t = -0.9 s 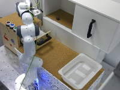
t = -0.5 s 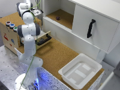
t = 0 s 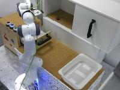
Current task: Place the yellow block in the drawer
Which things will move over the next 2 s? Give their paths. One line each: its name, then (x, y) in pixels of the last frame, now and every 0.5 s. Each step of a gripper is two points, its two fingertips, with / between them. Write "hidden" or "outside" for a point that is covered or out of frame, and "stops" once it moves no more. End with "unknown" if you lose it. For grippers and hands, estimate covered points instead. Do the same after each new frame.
gripper: (33, 20)/(28, 22) (32, 20)/(30, 21) (34, 20)/(32, 21) (35, 25)/(33, 25) (36, 29)/(33, 30)

